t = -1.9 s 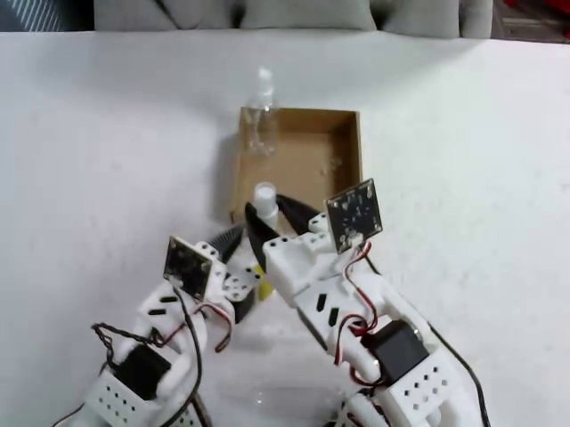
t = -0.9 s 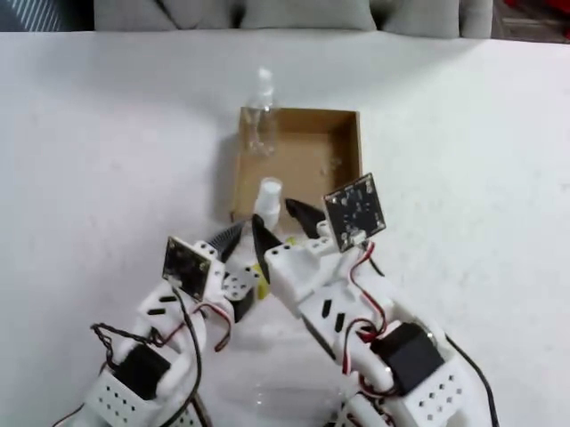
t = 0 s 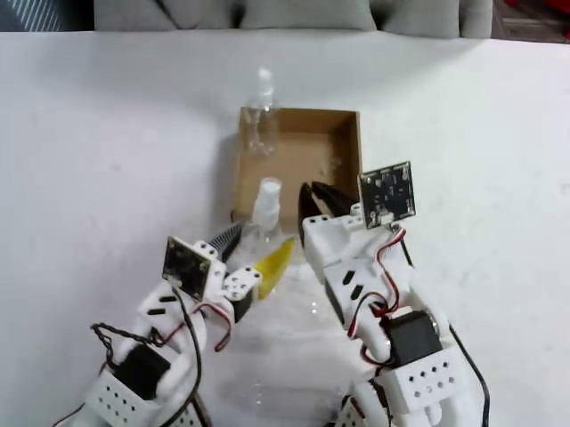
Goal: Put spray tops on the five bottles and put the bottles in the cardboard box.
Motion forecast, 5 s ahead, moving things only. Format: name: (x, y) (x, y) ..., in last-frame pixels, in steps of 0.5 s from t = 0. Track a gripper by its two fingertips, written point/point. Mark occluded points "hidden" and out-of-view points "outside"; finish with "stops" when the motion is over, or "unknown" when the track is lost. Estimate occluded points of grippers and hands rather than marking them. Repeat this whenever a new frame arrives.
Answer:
clear plastic bottle: (255, 254) (255, 254) (256, 254) (256, 254) (257, 254) (256, 254) (257, 253) (257, 252) (227, 221) (216, 191) (235, 162)
white spray top: (267, 203) (261, 202) (261, 198) (262, 199) (264, 199) (262, 199) (263, 198) (263, 197) (212, 170) (193, 142) (221, 109)
left gripper: (244, 222)/(294, 237) (243, 221)/(293, 236) (244, 222)/(293, 237) (244, 222)/(293, 237) (245, 222)/(294, 238) (245, 222)/(294, 237) (245, 221)/(294, 237) (245, 219)/(296, 234) (200, 188)/(260, 193) (185, 158)/(245, 159) (212, 130)/(262, 134)
right gripper: (305, 183)/(313, 182) (281, 185)/(289, 184) (281, 193)/(289, 191) (282, 158)/(290, 156) (249, 181)/(256, 176) (258, 189)/(266, 185) (358, 197)/(366, 197) (390, 236)/(400, 238) (417, 245)/(425, 248) (433, 251)/(441, 254) (433, 250)/(441, 253)

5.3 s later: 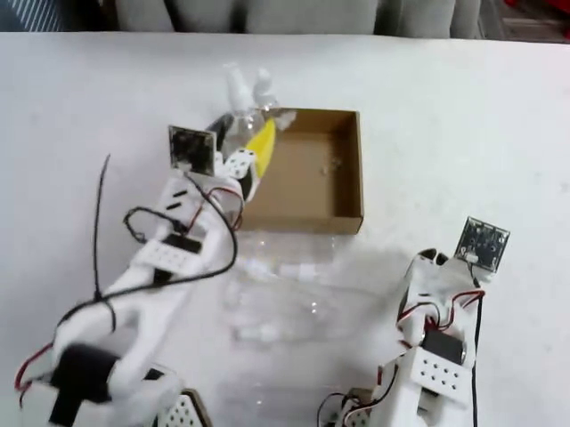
clear plastic bottle: (246, 145) (246, 147) (246, 148) (246, 151) (243, 158) (236, 164) (223, 170) (226, 184) (234, 199) (242, 213) (236, 227)
white spray top: (238, 90) (240, 94) (243, 98) (244, 102) (238, 104) (225, 105) (201, 105) (208, 118) (222, 135) (237, 151) (220, 195)
left gripper: (229, 113)/(273, 118) (231, 114)/(274, 119) (234, 115)/(276, 120) (235, 118)/(277, 123) (229, 128)/(273, 132) (219, 135)/(263, 137) (203, 137)/(244, 135) (206, 151)/(250, 150) (214, 168)/(262, 170) (222, 185)/(274, 190) (210, 201)/(271, 206)
right gripper: (434, 249)/(442, 253) (434, 247)/(442, 251) (435, 245)/(443, 249) (428, 242)/(436, 245) (388, 232)/(396, 232) (328, 236)/(335, 234) (236, 260)/(242, 255) (216, 264)/(223, 256) (215, 262)/(222, 253) (214, 260)/(221, 249) (221, 261)/(231, 247)

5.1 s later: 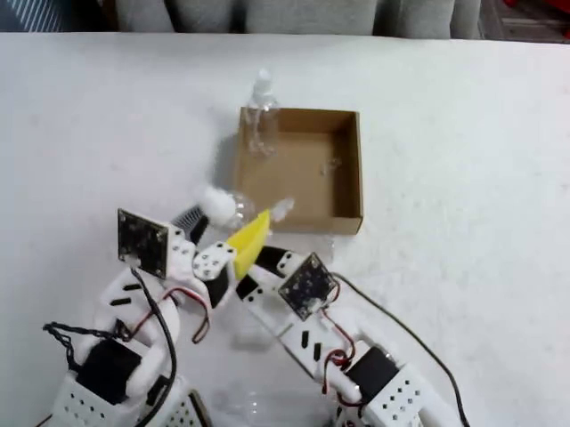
clear plastic bottle: (234, 230) (244, 213) (253, 196) (263, 179) (261, 171) (259, 164) (256, 160) (255, 156) (256, 156) (263, 158) (263, 159)
white spray top: (216, 204) (233, 182) (249, 161) (265, 140) (263, 131) (261, 126) (257, 122) (255, 119) (256, 119) stops
left gripper: (208, 204)/(270, 209) (222, 186)/(279, 191) (236, 168)/(288, 173) (250, 149)/(297, 156) (248, 143)/(292, 149) (245, 138)/(289, 144) (242, 133)/(287, 138) (240, 130)/(285, 134) (240, 130)/(292, 140) (239, 135)/(316, 168) (229, 154)/(308, 193)
right gripper: (223, 262)/(232, 246) (275, 250)/(284, 240) (328, 239)/(336, 235) (381, 228)/(388, 229) stops

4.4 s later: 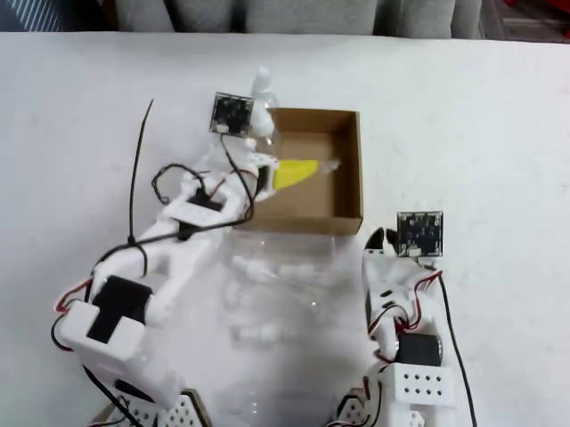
left gripper: (240, 131)/(318, 163) (231, 150)/(309, 188) (221, 170)/(301, 212) (218, 193)/(291, 241) (240, 234)/(274, 287) (263, 275)/(257, 333) (279, 286)/(266, 344) (286, 283)/(281, 336) (288, 281)/(287, 326) stops
right gripper: (381, 228)/(388, 229) (381, 228)/(388, 229) (381, 228)/(388, 229) (385, 229)/(392, 230) (402, 233)/(409, 235) (420, 238)/(426, 240) (423, 238)/(429, 241) stops

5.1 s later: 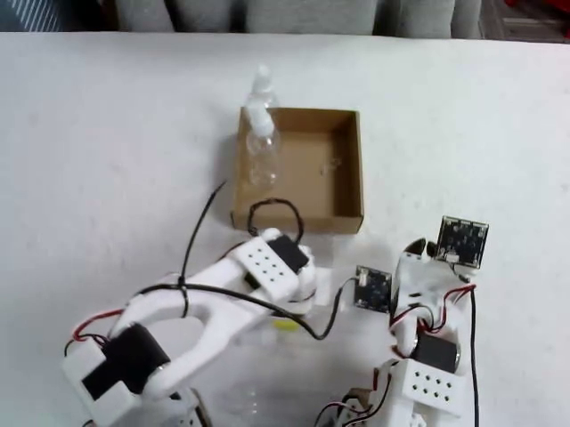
clear plastic bottle: (283, 304) (289, 285) (234, 268) (179, 252) (127, 237) (123, 237) (109, 238) (107, 238) (106, 237) (134, 225) (205, 189)
left gripper: (287, 283)/(285, 327) (289, 263)/(291, 307) (226, 251)/(242, 279) (162, 238)/(193, 251) (102, 226)/(148, 224) (98, 224)/(142, 222) (87, 228)/(132, 224) (85, 227)/(130, 223) (84, 226)/(128, 221) (109, 209)/(152, 208) (178, 181)/(232, 186)
right gripper: (425, 238)/(431, 242) (424, 238)/(430, 242) (400, 241)/(406, 243) (375, 244)/(382, 244) (349, 249)/(356, 246) (289, 278)/(296, 271) (274, 350)/(276, 320) (271, 347)/(272, 322) (267, 343)/(268, 325) (279, 278)/(285, 262) (380, 227)/(402, 220)

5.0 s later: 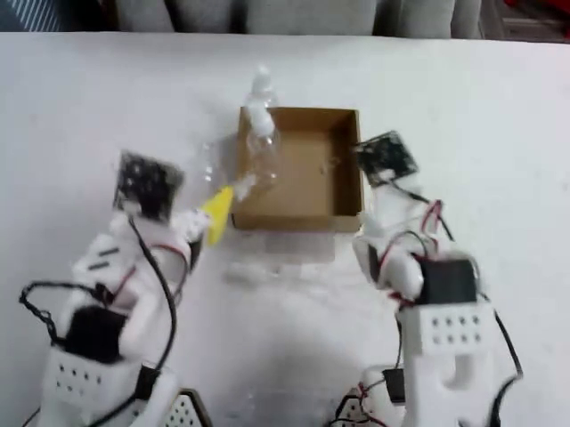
clear plastic bottle: (205, 189) (234, 211) (234, 212) (234, 213) (234, 214) (234, 214) (233, 216) (231, 218) stops
white spray top: hidden (421, 156) (355, 120) (288, 84) (257, 71) (249, 74) (247, 105) (231, 146) (237, 159) (239, 163) (240, 167)
left gripper: (178, 181)/(232, 186) (216, 189)/(263, 207) (217, 189)/(263, 207) (217, 189)/(263, 207) (218, 190)/(263, 208) (218, 190)/(264, 208) (218, 191)/(263, 211) (216, 193)/(261, 213) stops
right gripper: (380, 227)/(402, 220) (401, 146)/(436, 150) (332, 113)/(369, 112) (264, 80)/(303, 74) (233, 67)/(270, 59) (225, 68)/(261, 60) (224, 101)/(256, 95) (214, 149)/(244, 142) (221, 160)/(258, 145) (230, 152)/(259, 141) (235, 142)/(247, 140)

